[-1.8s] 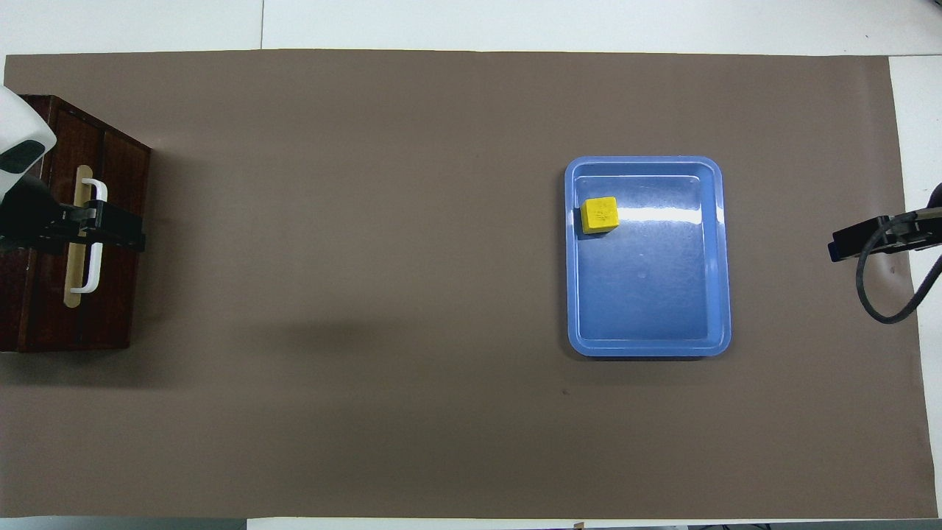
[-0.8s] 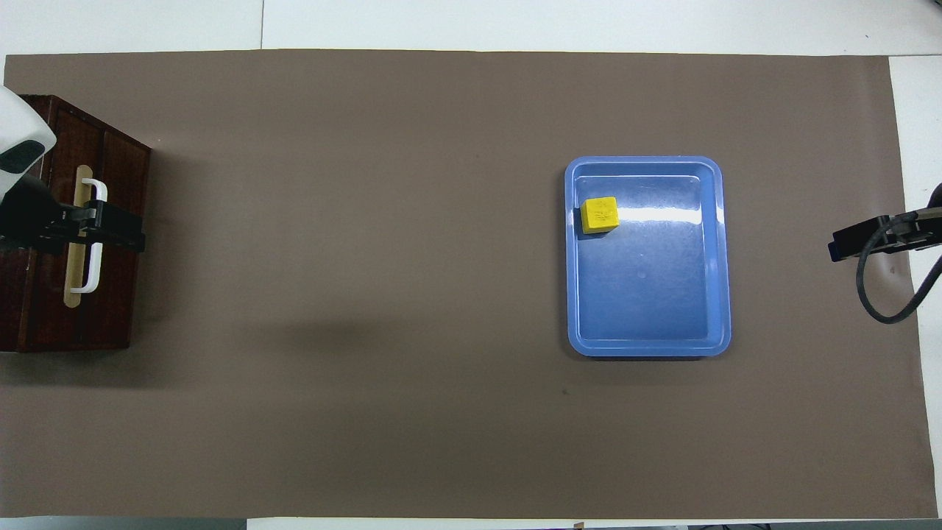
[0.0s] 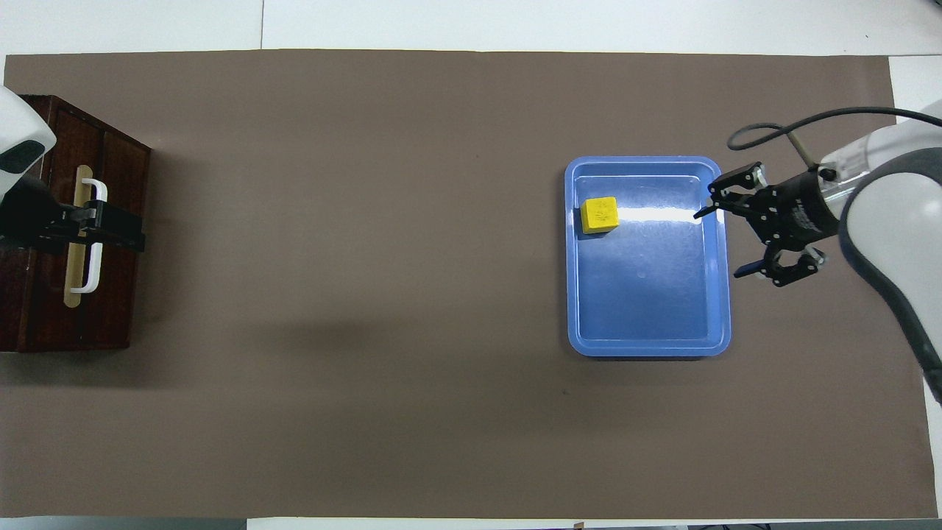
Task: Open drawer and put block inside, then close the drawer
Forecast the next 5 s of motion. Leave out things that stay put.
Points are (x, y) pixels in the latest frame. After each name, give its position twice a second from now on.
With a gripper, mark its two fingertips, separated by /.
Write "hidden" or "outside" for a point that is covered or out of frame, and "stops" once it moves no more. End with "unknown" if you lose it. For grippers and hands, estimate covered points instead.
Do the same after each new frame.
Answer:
yellow block: (599, 215) (599, 215) (599, 215) (599, 215) (599, 215) (599, 215) (599, 215) (599, 214) (600, 207) (600, 189) (585, 176)
robot's left gripper: (137, 242)/(59, 245) (137, 242)/(59, 245) (137, 242)/(59, 245) (137, 242)/(59, 245) (137, 242)/(59, 245) (142, 242)/(64, 244) (178, 242)/(102, 240) (171, 247)/(93, 236) (168, 244)/(93, 231) (155, 229)/(82, 214) (154, 224)/(86, 209)
robot's right gripper: (745, 272)/(704, 220) (647, 254)/(631, 200) (624, 223)/(614, 170) (613, 229)/(603, 178) (607, 232)/(597, 183) (604, 231)/(595, 187) (606, 234)/(596, 189) (608, 235)/(598, 191) (604, 226)/(598, 198) (613, 194)/(605, 161) (596, 194)/(588, 154)

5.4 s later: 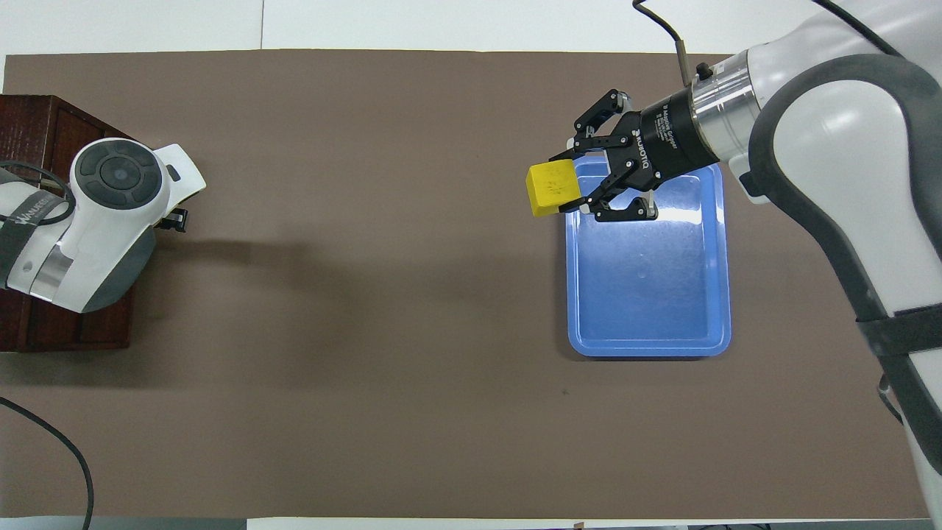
yellow block: (553, 187) (552, 188) (555, 185) (561, 182) (564, 181) (564, 181) (564, 181) (561, 182) (534, 181) (494, 185) (458, 184)
wooden drawer with white handle: (53, 230) (53, 230) (65, 230) (84, 230) (102, 230) stops
robot's left gripper: (160, 220)/(93, 206) (163, 220)/(97, 206) (193, 219)/(129, 204) (233, 223)/(172, 206) (244, 224)/(183, 208) (252, 223)/(191, 208) (254, 218)/(192, 199) (250, 188)/(178, 192) (330, 159)/(287, 215) (346, 130)/(346, 199) (381, 146)/(388, 215)
robot's right gripper: (564, 205)/(555, 164) (562, 206)/(553, 165) (566, 204)/(557, 163) (574, 200)/(566, 159) (574, 200)/(566, 159) (574, 200)/(566, 159) (574, 200)/(566, 159) (572, 201)/(564, 160) (521, 202)/(515, 161) (499, 204)/(494, 163) (471, 203)/(467, 162)

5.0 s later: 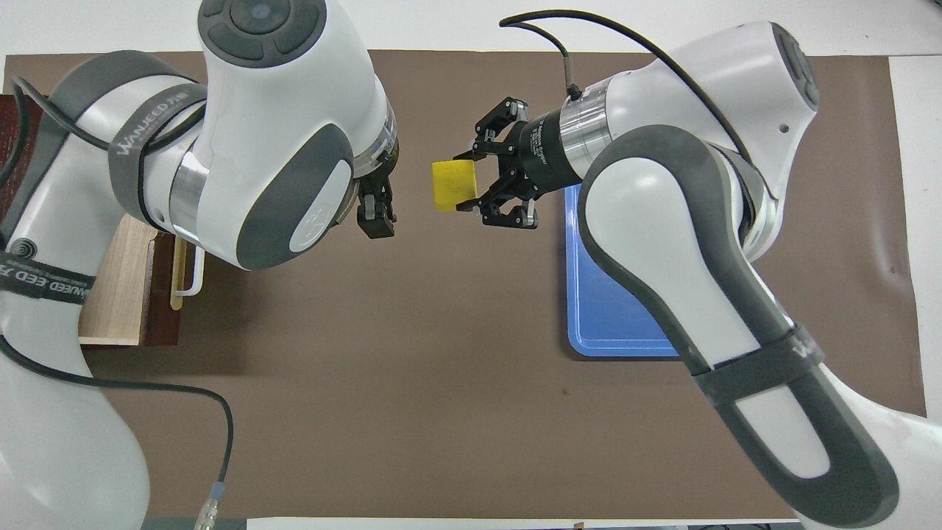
yellow block: (455, 184) (425, 183) (421, 181) (421, 181) (418, 184) (416, 186) (415, 186) (414, 188) (370, 180) (283, 161) (155, 162)
robot's left gripper: (380, 147)/(387, 215) (379, 149)/(386, 217) (388, 153)/(393, 221) (394, 156)/(399, 224) (397, 158)/(402, 226) (399, 165)/(403, 220) (398, 169)/(401, 209) (399, 170)/(401, 210) (371, 165)/(371, 204) (246, 135)/(239, 173) (110, 140)/(102, 179)
robot's right gripper: (466, 203)/(463, 162) (432, 201)/(431, 161) (428, 200)/(428, 160) (427, 200)/(428, 160) (422, 205)/(422, 164) (422, 205)/(422, 164) (421, 207)/(420, 166) (423, 213)/(424, 150) (524, 170)/(529, 100) (655, 187)/(628, 120) (722, 202)/(666, 161)

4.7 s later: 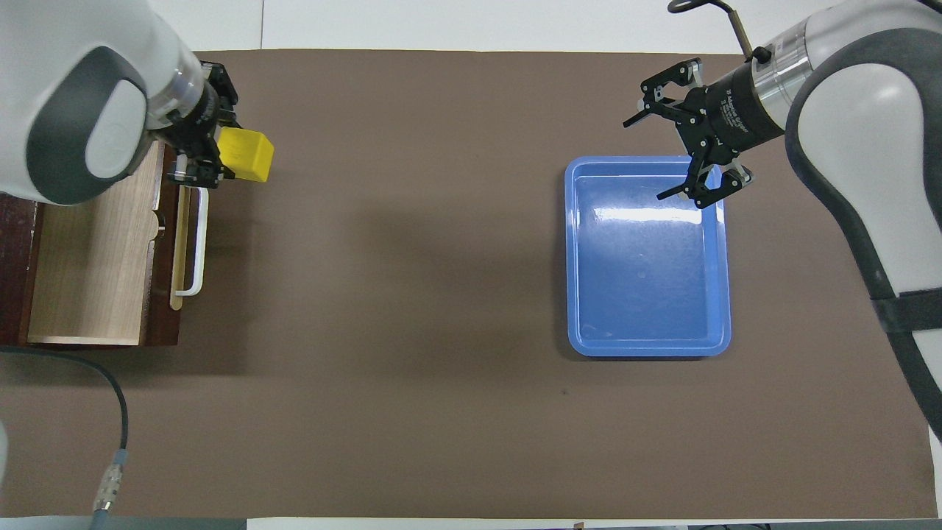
yellow block: (244, 153) (103, 168) (100, 194) (114, 221) (115, 232) (117, 240) (118, 240) (118, 240) (117, 240) (103, 241) hidden
wooden drawer with white handle: (109, 230) (109, 230) (109, 230) (109, 230) (109, 230) (109, 230) (109, 230) (109, 230) (109, 230) (100, 231) (53, 230)
robot's left gripper: (186, 129)/(177, 167) (92, 149)/(85, 187) (89, 181)/(84, 217) (110, 206)/(106, 241) (109, 220)/(106, 254) (95, 198)/(92, 259) (171, 172)/(160, 236) (213, 188)/(203, 247) (196, 194)/(184, 252) (178, 195)/(165, 253) (80, 199)/(64, 257)
robot's right gripper: (674, 195)/(635, 136) (751, 200)/(687, 172) (864, 208)/(789, 207) (934, 266)/(854, 275) (907, 262)/(831, 271) (909, 245)/(830, 254) stops

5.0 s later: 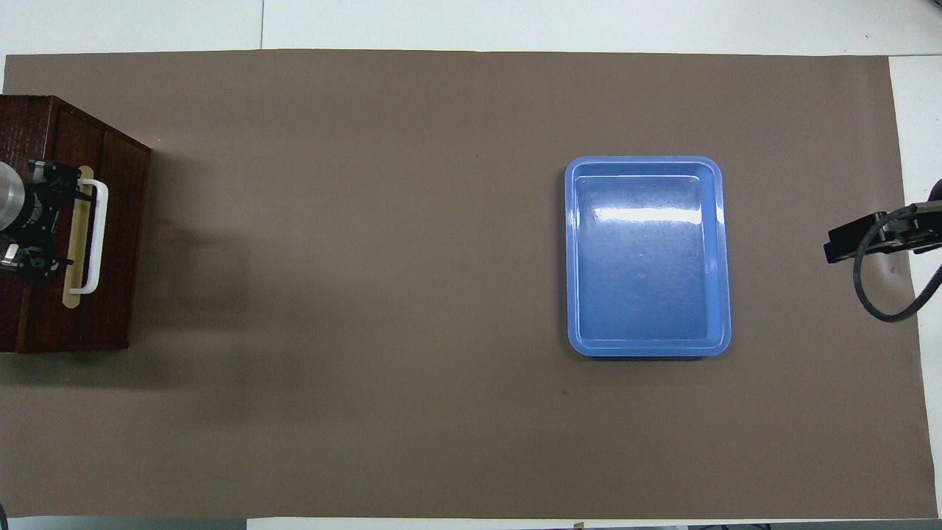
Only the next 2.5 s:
robot's left gripper: (83, 198)/(66, 257) (80, 200)/(62, 258) (153, 180)/(131, 238) (164, 163)/(109, 210) (138, 212)/(61, 222) (156, 222)/(82, 228)

